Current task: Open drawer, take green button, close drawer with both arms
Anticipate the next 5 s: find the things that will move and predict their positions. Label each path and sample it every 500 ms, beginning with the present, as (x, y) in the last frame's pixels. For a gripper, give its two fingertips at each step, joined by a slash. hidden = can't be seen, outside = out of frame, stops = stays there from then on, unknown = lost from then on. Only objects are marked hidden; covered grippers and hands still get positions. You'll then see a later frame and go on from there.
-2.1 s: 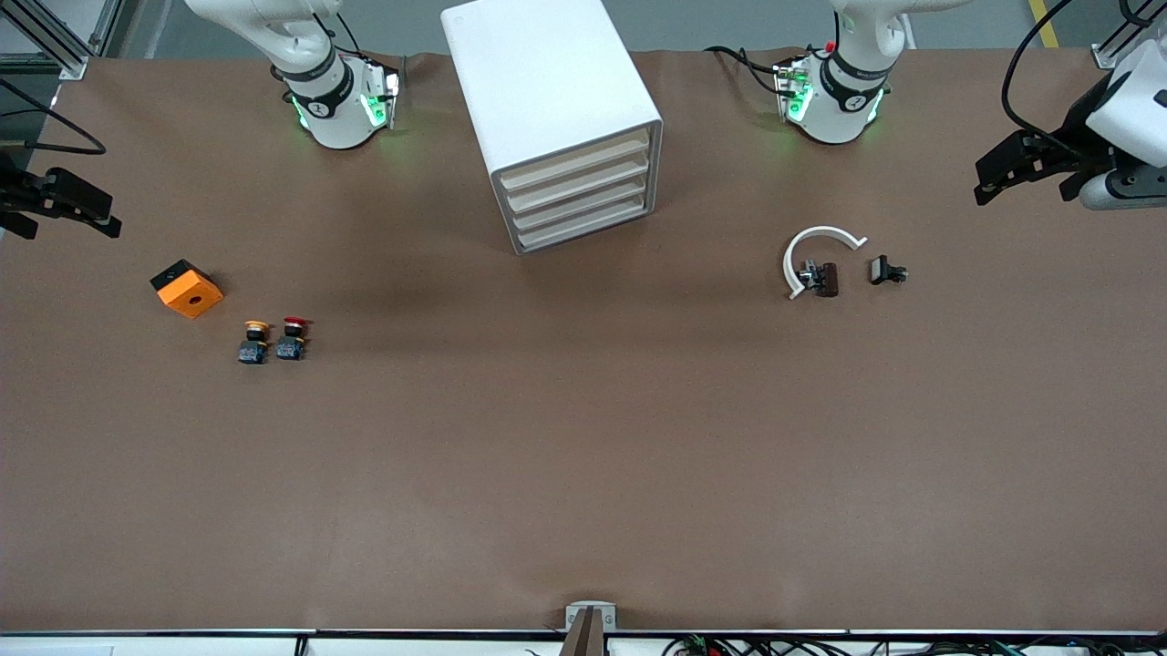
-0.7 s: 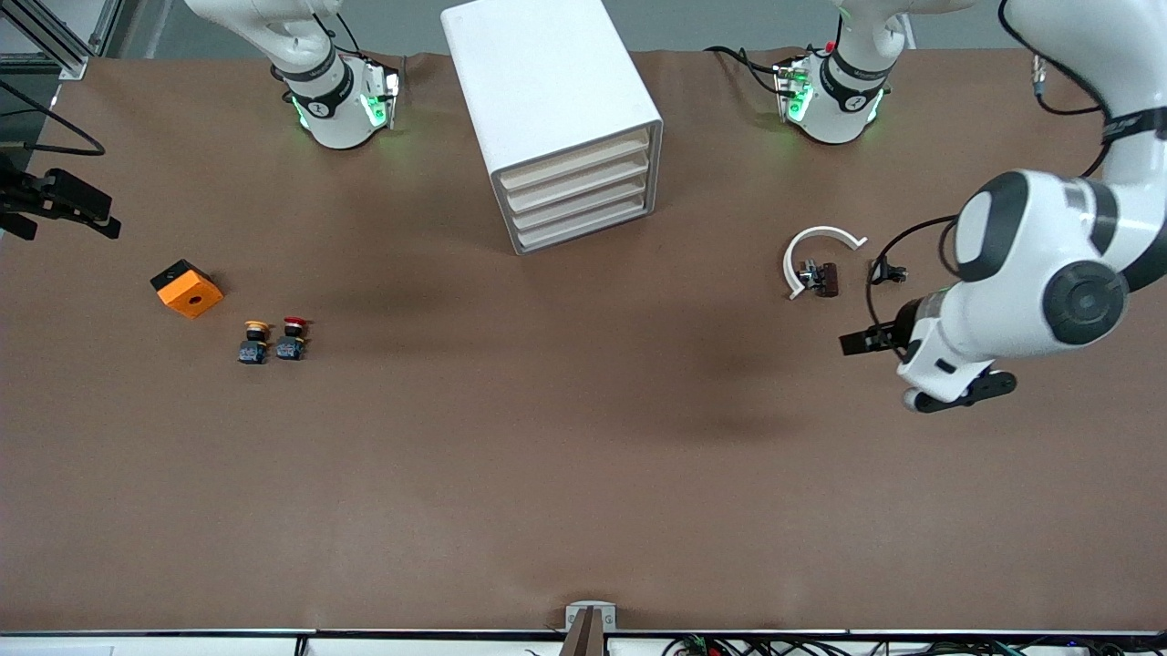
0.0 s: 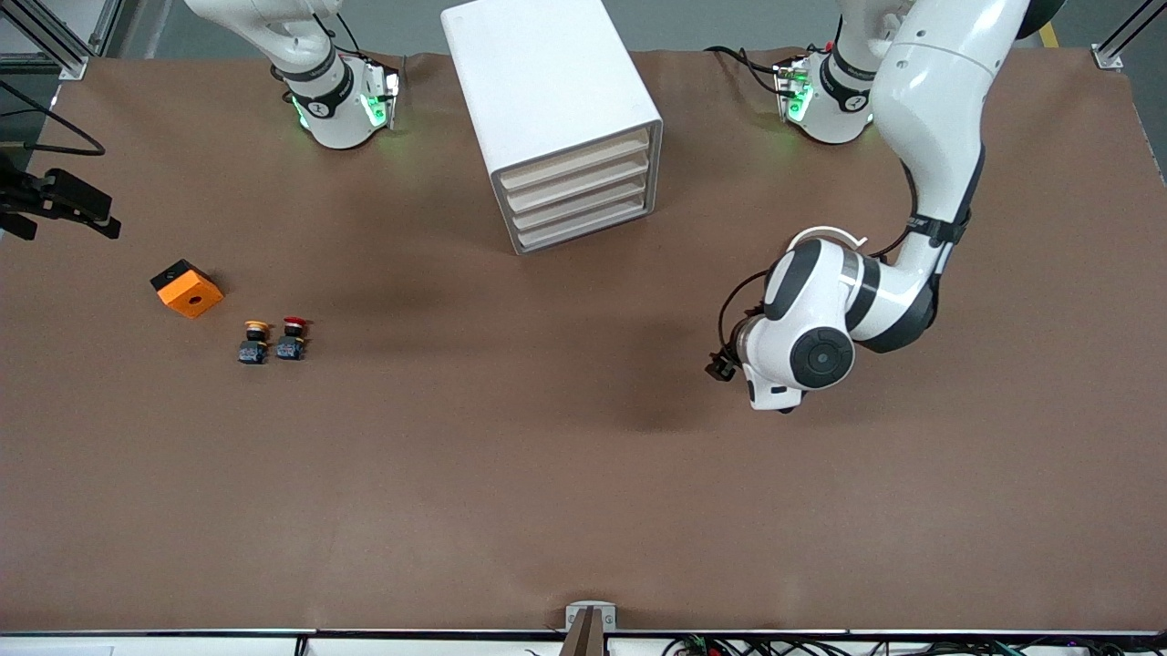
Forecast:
white drawer: (569, 177) (569, 177) (569, 177) (569, 177) (569, 177) (569, 177) (569, 177) (572, 184) (579, 204) (587, 224) (589, 230)
robot's left gripper: (716, 356)/(747, 317) (656, 329)/(674, 284) (615, 297)/(625, 254) (607, 264)/(613, 222) (596, 231)/(598, 203) (590, 220)/(589, 198) (584, 206)/(583, 196) (586, 208)/(585, 203) (597, 242)/(596, 236) (601, 269)/(601, 263) (616, 314)/(612, 286)
robot's right gripper: (37, 233)/(115, 232) (37, 233)/(115, 232) (37, 233)/(115, 231) (39, 233)/(118, 231) (46, 234)/(124, 232) (75, 247)/(153, 241) (137, 271)/(211, 267) (293, 234)/(361, 249) (417, 216)/(469, 249) (476, 237)/(519, 275) (526, 238)/(569, 271)

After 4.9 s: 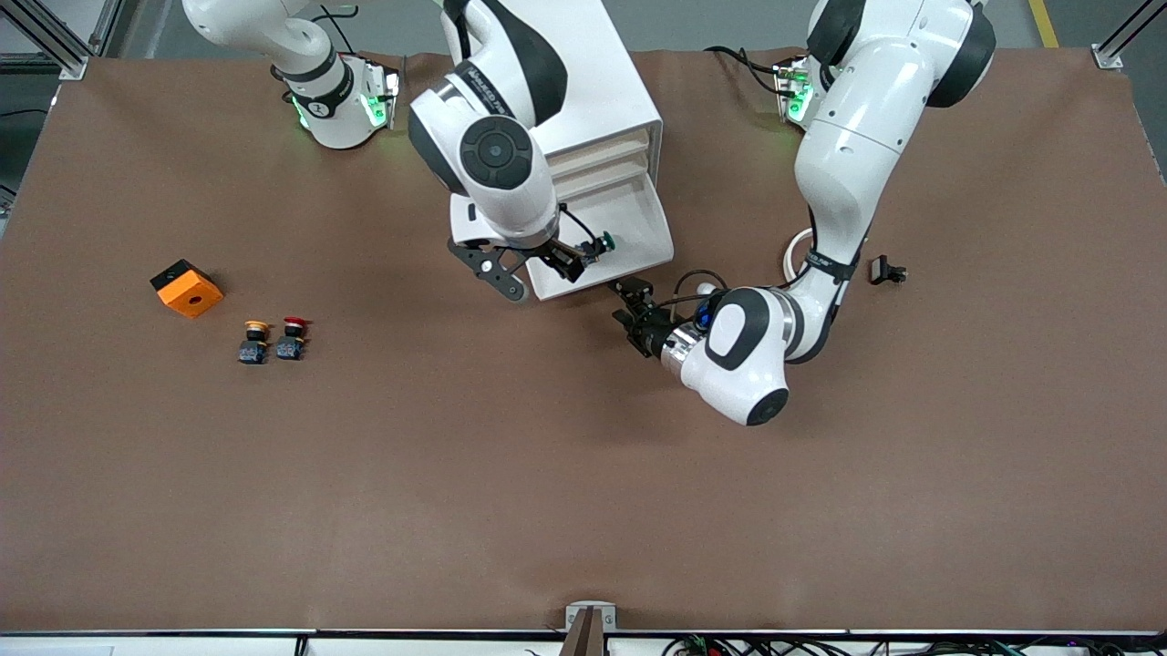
white drawer: (589, 230) (589, 230) (589, 230) (589, 230) (589, 230) (589, 230) (589, 230) (589, 230) (589, 229) (582, 211) (575, 193)
green button: (591, 250) (591, 250) (591, 250) hidden hidden hidden hidden (497, 244) (386, 271) (367, 295) (349, 319)
robot's left gripper: (614, 308)/(610, 283) (662, 360)/(655, 314) (744, 392)/(745, 339) (775, 415)/(799, 366) (781, 407)/(827, 374) (735, 371)/(782, 350) (702, 332)/(750, 317) (677, 316)/(724, 305) (634, 284)/(678, 276) (612, 250)/(656, 243) (594, 219)/(638, 212)
robot's right gripper: (521, 238)/(563, 272) (550, 233)/(590, 266) (560, 234)/(598, 265) (560, 239)/(597, 270) (567, 242)/(599, 268) (575, 249)/(591, 263) (568, 240)/(585, 254) (472, 250)/(494, 261) (367, 285)/(392, 289) (319, 339)/(342, 338) (324, 355)/(345, 353)

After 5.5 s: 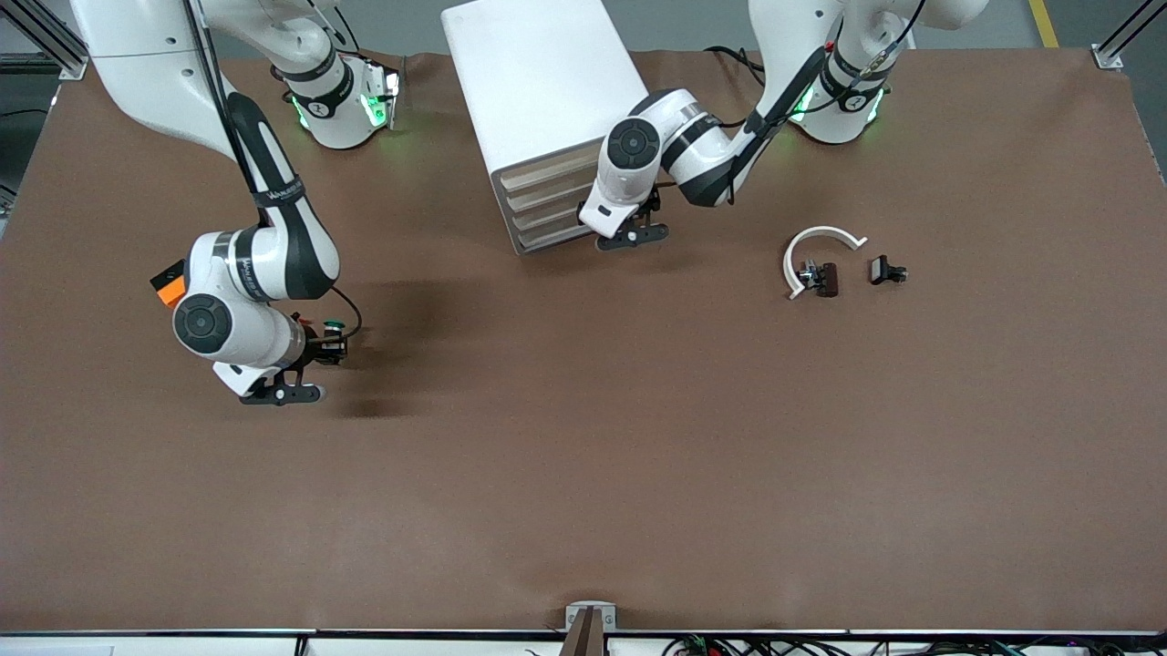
robot's left gripper: (593, 224)/(636, 215) (668, 331)/(713, 308) (839, 386)/(888, 361) (965, 345)/(1031, 324) (1017, 255)/(1097, 236) (1024, 196)/(1106, 184) (998, 198)/(1076, 189) (986, 205)/(1063, 198) (982, 207)/(1059, 200) (982, 212)/(1060, 205) (987, 222)/(1065, 215)
robot's right gripper: (315, 354)/(336, 353) (307, 354)/(328, 354) (305, 355)/(331, 355) (282, 344)/(331, 343) (233, 305)/(289, 304) (140, 243)/(203, 244) (71, 227)/(141, 230) (79, 233)/(150, 235) stops

